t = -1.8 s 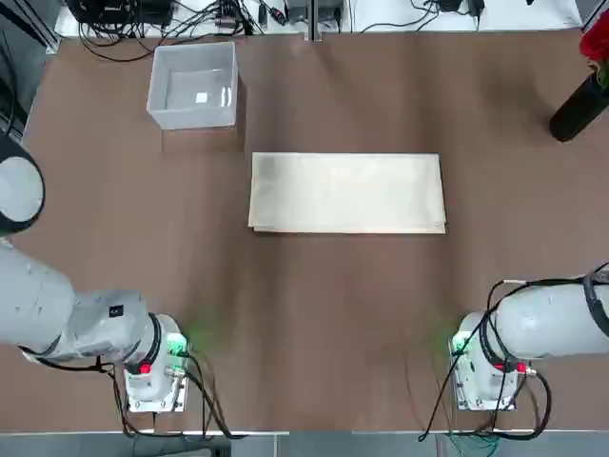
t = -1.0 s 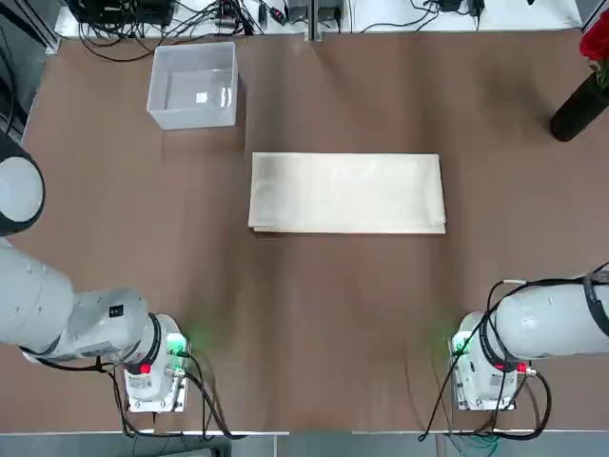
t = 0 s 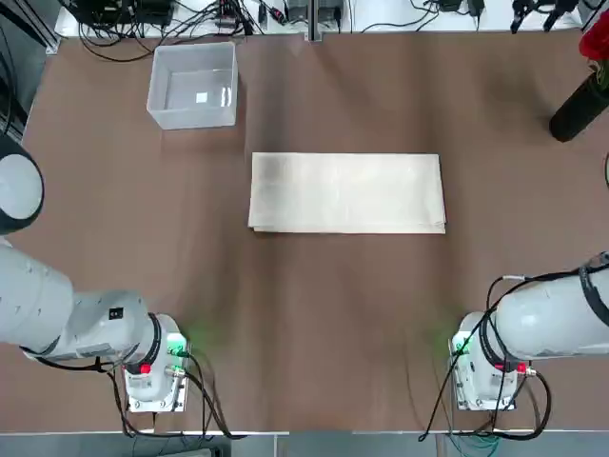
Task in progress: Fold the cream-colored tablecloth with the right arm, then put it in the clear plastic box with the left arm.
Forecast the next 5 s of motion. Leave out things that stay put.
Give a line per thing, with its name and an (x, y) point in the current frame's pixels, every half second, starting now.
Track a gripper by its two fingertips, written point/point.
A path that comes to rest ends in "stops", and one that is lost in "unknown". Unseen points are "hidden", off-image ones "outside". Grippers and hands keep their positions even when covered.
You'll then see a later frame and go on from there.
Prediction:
right gripper: (513, 33)/(546, 31) (488, 70)/(516, 76) (471, 104)/(497, 111) (455, 137)/(478, 147) (443, 158)/(465, 168) (434, 169)/(456, 179) (429, 176)/(450, 186) (427, 180)/(447, 190) (425, 184)/(445, 194) (424, 187)/(444, 197) (425, 190)/(442, 197)

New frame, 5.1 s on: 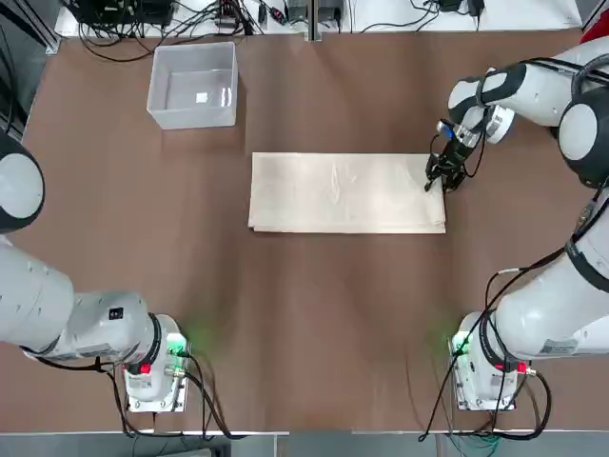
cream-colored tablecloth: (346, 193) (346, 193) (346, 193) (345, 192) (348, 189) (361, 178) (368, 172) (367, 170) (364, 169) (358, 172) (351, 172)
right gripper: (425, 190)/(442, 197) (429, 193)/(438, 196) (430, 193)/(435, 195) (428, 189)/(433, 191) (430, 176)/(436, 178) (439, 154)/(445, 156) (444, 139)/(450, 141) (439, 132)/(445, 134) (433, 127)/(439, 129) (423, 124)/(428, 126) (412, 118)/(418, 120)

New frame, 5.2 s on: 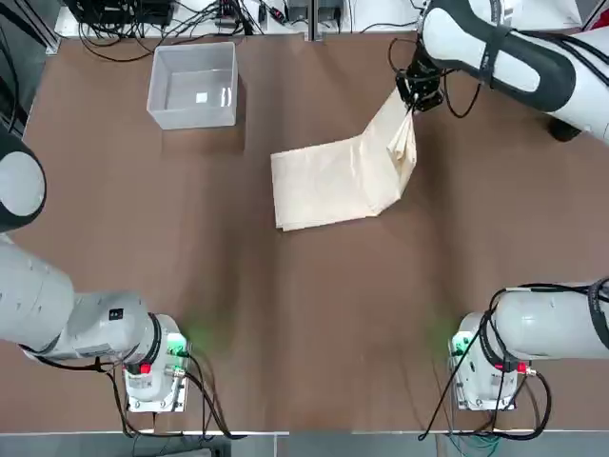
cream-colored tablecloth: (347, 172) (342, 172) (338, 175) (334, 178) (331, 180) (327, 181) (326, 183) stops
right gripper: (407, 114)/(413, 116) (398, 113)/(403, 115) (387, 122)/(393, 124) (377, 131)/(382, 133) (367, 134)/(372, 136) (358, 134)/(363, 136) (350, 139)/(354, 141) (342, 143)/(347, 145) (336, 147)/(340, 149) (329, 151)/(334, 153) (324, 159)/(329, 160)

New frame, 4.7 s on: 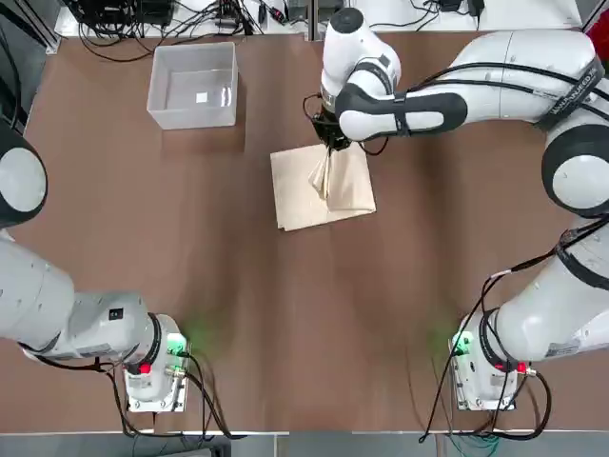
left gripper: outside outside outside outside outside outside (108, 39)/(142, 29) (145, 86)/(173, 74) (194, 130)/(220, 119) (230, 151)/(254, 141) (254, 158)/(274, 146)
right gripper: (326, 152)/(331, 154) (322, 163)/(327, 165) (321, 169)/(326, 171) (318, 166)/(325, 170) (313, 162)/(327, 168) (316, 144)/(334, 152) (327, 124)/(347, 133) (366, 93)/(387, 96) (389, 66)/(409, 70) (422, 36)/(444, 39) (455, 20)/(479, 22)

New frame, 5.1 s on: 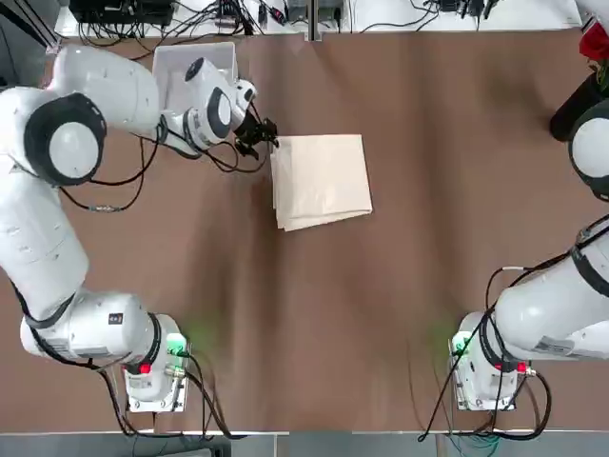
cream-colored tablecloth: (321, 180) (321, 180) (321, 180) (322, 179) (320, 181) (300, 184) (286, 186) (284, 189) (282, 191) (284, 192) (287, 192)
left gripper: (258, 159)/(278, 147) (265, 169)/(284, 157) (271, 172)/(292, 161) (275, 170)/(292, 163) (276, 168)/(285, 164) (261, 161)/(267, 158) (258, 157)/(265, 156) (270, 160)/(276, 158) (281, 162)/(287, 161) (290, 166)/(299, 165) (298, 172)/(311, 170)

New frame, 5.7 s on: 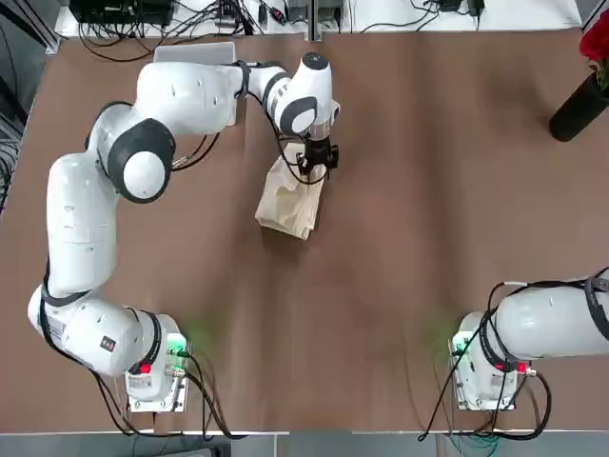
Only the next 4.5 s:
left gripper: (308, 181)/(328, 178) (298, 162)/(322, 158) (288, 143)/(316, 138) (280, 135)/(306, 132) (272, 136)/(294, 134) (267, 139)/(284, 140) (268, 153)/(281, 156) (269, 160)/(281, 164) (274, 164)/(286, 168) (279, 169)/(290, 173)

